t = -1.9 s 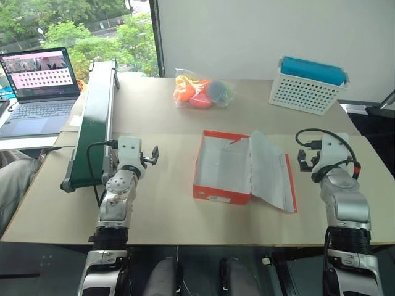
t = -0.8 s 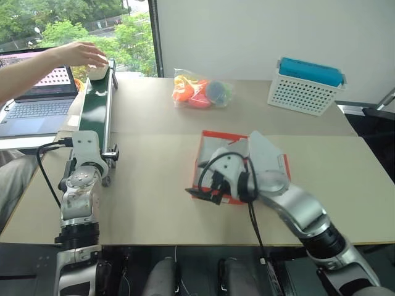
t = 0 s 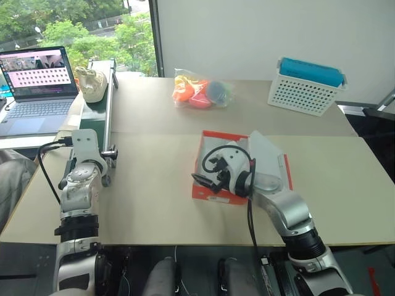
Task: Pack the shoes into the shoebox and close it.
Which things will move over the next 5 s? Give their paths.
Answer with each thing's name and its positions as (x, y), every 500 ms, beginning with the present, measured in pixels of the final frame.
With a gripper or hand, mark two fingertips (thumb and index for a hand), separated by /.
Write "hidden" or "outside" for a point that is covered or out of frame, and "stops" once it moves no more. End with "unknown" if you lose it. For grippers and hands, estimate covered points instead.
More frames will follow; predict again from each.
cream clog shoe: (93, 85) (90, 100) (87, 117) (84, 132) (96, 102) (177, 110) (200, 115) (201, 112) (237, 129) (246, 152) (240, 171)
left gripper: (72, 149)/(115, 145) (64, 147)/(106, 144) (58, 146)/(100, 143) (67, 143)/(92, 141) (93, 117)/(111, 114) (170, 126)/(184, 129) (191, 131)/(206, 134) (191, 129)/(207, 133) (194, 143)/(211, 160) (198, 152)/(215, 176) (202, 153)/(216, 178)
right gripper: (191, 175)/(209, 160) (193, 174)/(211, 160) (195, 174)/(212, 159) (197, 172)/(214, 158) (200, 163)/(218, 151) (200, 115)/(213, 111) (200, 109)/(210, 107) (206, 110)/(212, 109) (244, 123)/(249, 121) (251, 144)/(255, 141) (243, 160)/(249, 155)

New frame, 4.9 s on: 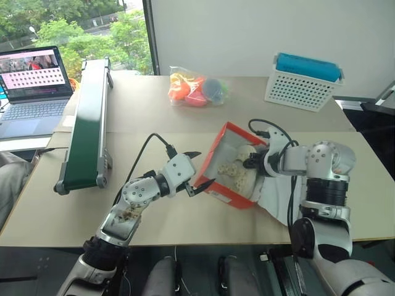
cream clog shoe: hidden hidden hidden hidden (96, 71) (95, 79) (92, 93) (89, 108) (87, 123) (88, 129) (99, 120)
left gripper: (202, 153)/(216, 178) (200, 152)/(215, 177) (153, 128)/(180, 138) (118, 134)/(151, 139) (83, 141)/(122, 141) (68, 142)/(110, 140) (66, 140)/(108, 137) (65, 134)/(106, 132) (71, 131)/(98, 129) (80, 131)/(94, 130) (93, 121)/(104, 120)
right gripper: (243, 164)/(248, 160) (246, 142)/(256, 138) (238, 115)/(259, 107) (225, 147)/(243, 132) (213, 179)/(226, 157) (207, 191)/(218, 165) (206, 189)/(216, 164) (206, 187)/(217, 163) (206, 186)/(218, 162) (206, 185)/(218, 161) (207, 177)/(221, 156)

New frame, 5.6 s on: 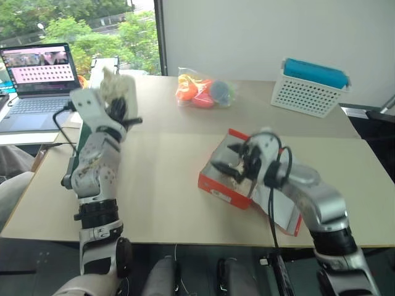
cream clog shoe: (238, 170) (238, 170) (238, 170) (238, 170) (238, 170) (238, 170) (238, 170) (248, 177) (253, 194) (248, 188) (248, 182)
cream clog shoe: (119, 99) (185, 114) (202, 129) (202, 130) (209, 134) (224, 146) (224, 161) (230, 172) (231, 198) (224, 192) (224, 183)
red shoebox with hinged lid: (252, 179) (250, 177) (248, 176) (248, 176) (248, 176) (247, 176) (247, 176) (255, 178) (253, 192) (253, 189) (254, 183)
left gripper: (115, 99)/(123, 97) (181, 118)/(189, 118) (201, 132)/(208, 133) (203, 135)/(209, 137) (198, 136)/(209, 141) (190, 146)/(198, 152) (191, 152)/(198, 159) (187, 164)/(192, 173) (193, 172)/(197, 183) (194, 173)/(197, 183) (196, 172)/(200, 182)
right gripper: (210, 162)/(226, 146) (207, 113)/(217, 110) (205, 114)/(213, 113) (209, 118)/(214, 116) (216, 122)/(221, 120) (233, 133)/(238, 131) (228, 148)/(232, 145) (228, 160)/(233, 156) (219, 181)/(224, 177) (211, 177)/(218, 173) (227, 144)/(246, 137)

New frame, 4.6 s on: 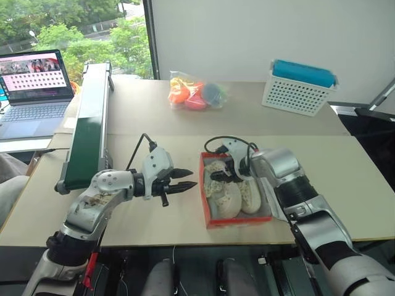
cream clog shoe: (248, 187) (248, 181) (250, 182) (251, 182) (250, 180) (249, 172) (249, 167) (249, 166) (247, 165) (244, 163) (242, 160)
cream clog shoe: (223, 190) (224, 182) (227, 183) (228, 183) (228, 183) (231, 179) (234, 177) (235, 177) (233, 176) stops
red shoebox with hinged lid: (252, 188) (254, 183) (256, 183) (257, 183) (256, 181) (253, 174) (252, 170) (252, 169) (250, 168) (248, 166) (249, 161)
left gripper: (194, 173)/(197, 183) (197, 171)/(201, 181) (201, 172)/(205, 182) (203, 173)/(206, 183) (205, 172)/(208, 183) (206, 169)/(209, 180) (207, 164)/(210, 175) (206, 162)/(209, 173) stops
right gripper: (210, 176)/(217, 171) (230, 139)/(250, 131) (267, 205)/(285, 200) (282, 243)/(294, 239) (288, 232)/(295, 230) (285, 209)/(290, 206) (292, 201)/(297, 199) (304, 195)/(308, 192) (302, 183)/(306, 181) (292, 178)/(297, 175) (288, 170)/(292, 166)
human hand on the right: outside outside outside outside outside outside outside outside (96, 183)/(39, 215) (56, 190)/(4, 226) (36, 188)/(0, 222)

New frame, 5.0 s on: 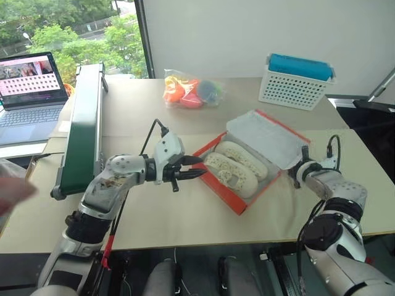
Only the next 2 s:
red shoebox with hinged lid: (249, 161) (241, 166) (242, 166) (246, 166) (247, 166)
left gripper: (203, 160)/(207, 171) (204, 158)/(208, 170) (204, 157)/(207, 168) (168, 140)/(177, 145) (141, 137)/(152, 138)
right gripper: (288, 170)/(292, 166) (273, 113)/(282, 112) (233, 162)/(239, 160) (279, 152)/(283, 143) (307, 160)/(317, 143)

